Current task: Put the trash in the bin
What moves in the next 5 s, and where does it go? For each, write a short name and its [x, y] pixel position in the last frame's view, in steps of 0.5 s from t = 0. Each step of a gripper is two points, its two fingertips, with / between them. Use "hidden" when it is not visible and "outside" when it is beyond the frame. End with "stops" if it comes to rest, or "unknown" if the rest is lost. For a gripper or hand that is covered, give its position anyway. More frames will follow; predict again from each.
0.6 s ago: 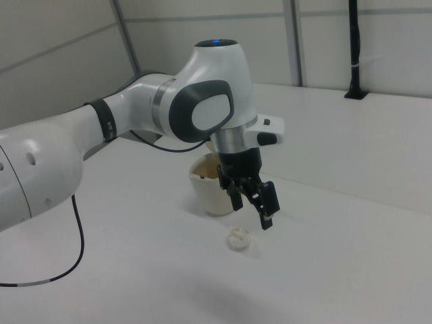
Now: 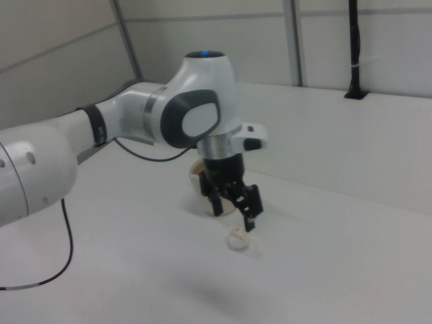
crumpled white paper ball: [239, 238] [239, 238] [239, 238] [239, 239] [239, 239] [239, 232] [234, 209] [216, 185] [202, 164] hidden hidden
gripper: [252, 229]/[223, 215] [239, 225]/[215, 214] [247, 233]/[224, 223] [245, 244]/[224, 236] [250, 245]/[232, 237] [248, 244]/[238, 240] [244, 207]/[238, 204] [219, 174]/[214, 169] [204, 173]/[198, 164] [209, 175]/[198, 156] [211, 166]/[200, 146]

